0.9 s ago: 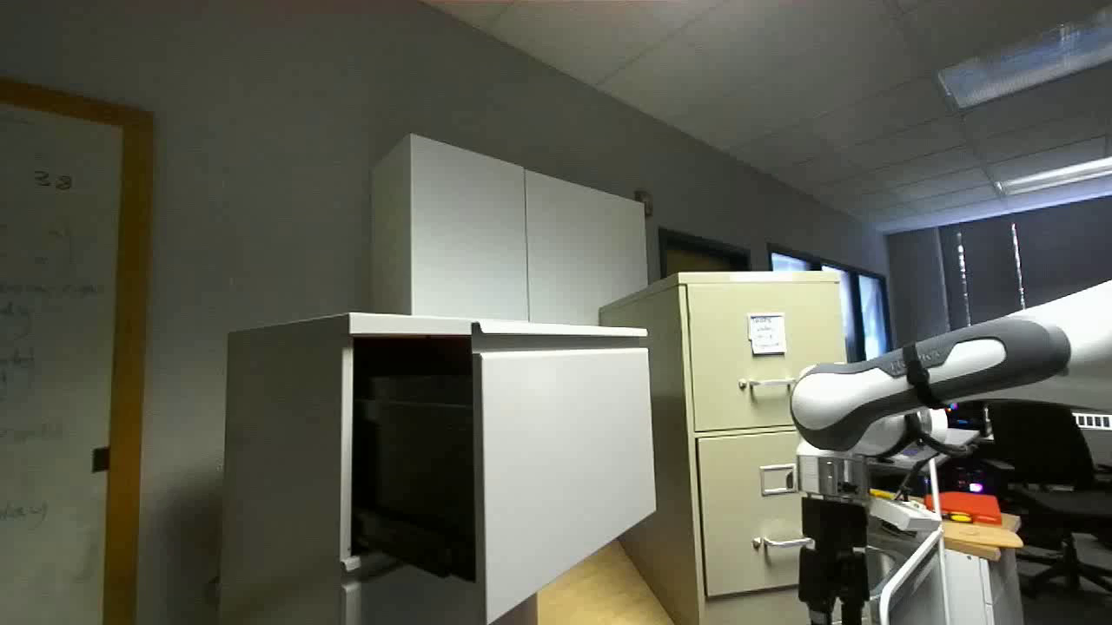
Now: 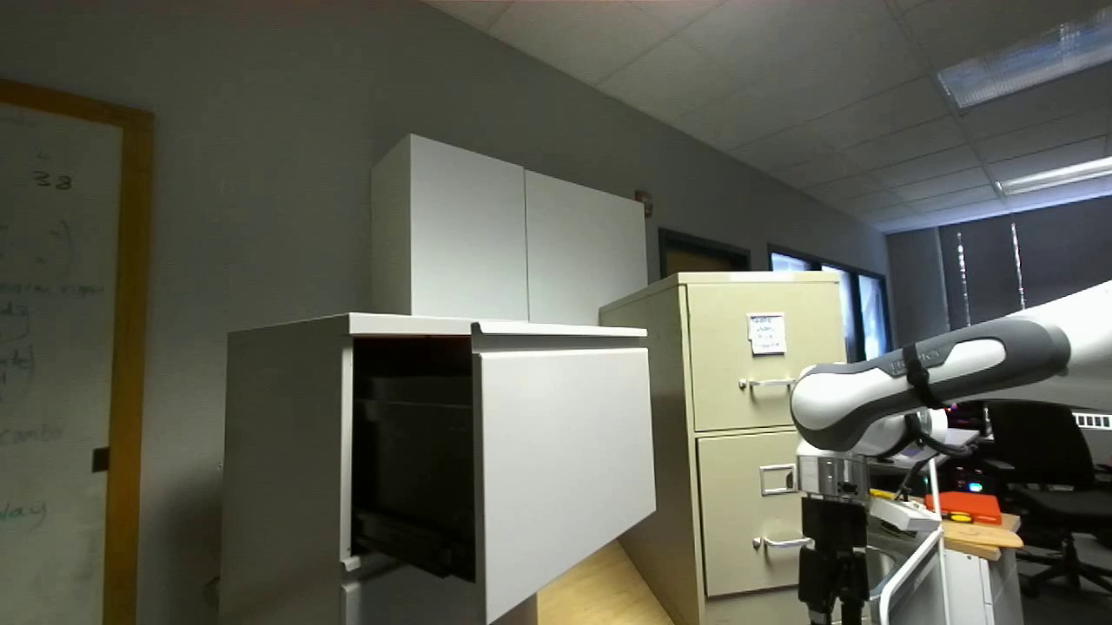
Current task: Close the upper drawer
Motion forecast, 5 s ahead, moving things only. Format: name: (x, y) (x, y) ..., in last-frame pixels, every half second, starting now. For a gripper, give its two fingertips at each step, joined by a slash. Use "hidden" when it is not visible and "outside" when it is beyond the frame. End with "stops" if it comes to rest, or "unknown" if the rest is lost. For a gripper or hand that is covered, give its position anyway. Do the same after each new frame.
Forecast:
light gray cabinet drawer: (513, 455) (513, 455) (513, 455) (513, 455) (513, 455) (513, 455) (511, 454) (498, 451) (481, 448) (464, 444) (445, 438)
gripper: outside outside (790, 599)/(763, 609) (729, 533)/(712, 540) (673, 472)/(671, 473) (620, 453)/(618, 454) (580, 431)/(579, 431) (554, 427)/(553, 427) (518, 427)/(516, 426) (480, 416)/(478, 416) (438, 406)/(436, 405)

